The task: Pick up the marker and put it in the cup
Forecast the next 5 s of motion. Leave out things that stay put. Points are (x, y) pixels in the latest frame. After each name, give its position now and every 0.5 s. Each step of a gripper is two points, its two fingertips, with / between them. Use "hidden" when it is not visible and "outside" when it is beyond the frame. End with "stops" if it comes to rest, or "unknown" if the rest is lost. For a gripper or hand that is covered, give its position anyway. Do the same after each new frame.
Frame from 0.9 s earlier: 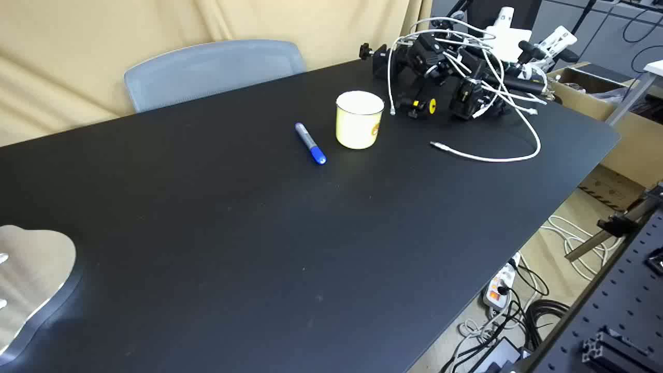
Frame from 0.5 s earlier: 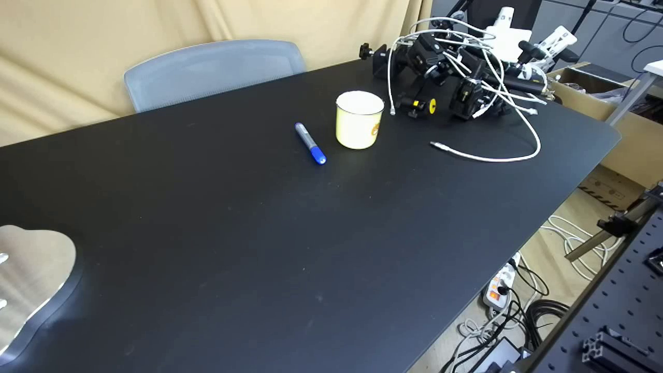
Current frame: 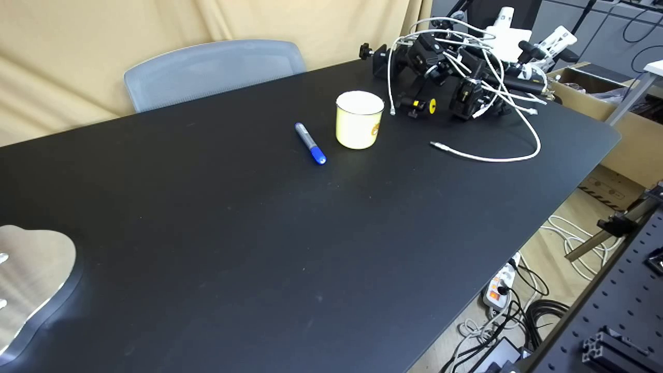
black two-finger Robotiq gripper: outside outside outside outside outside outside outside (305, 116)/(357, 106) (291, 134)/(345, 130) (285, 144)/(337, 139) (289, 148)/(339, 144)

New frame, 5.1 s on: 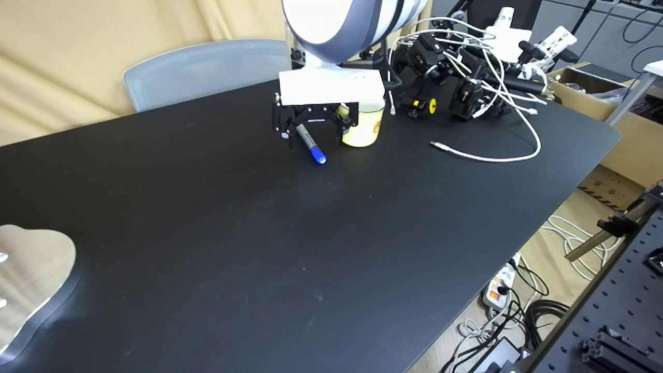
grey marker with blue cap: (311, 143) (312, 143) (316, 143) (315, 120) (314, 97) (373, 37) (393, 42) (418, 39) (409, 48) (389, 63) (381, 74)
black two-finger Robotiq gripper: (290, 148)/(340, 145) (300, 154)/(334, 152) (311, 154)/(323, 153) (311, 131)/(326, 128) (312, 107)/(328, 103) (371, 45)/(391, 41) (391, 50)/(409, 44) (418, 42)/(433, 36) (409, 50)/(426, 44) (390, 64)/(409, 58) (381, 75)/(398, 69)

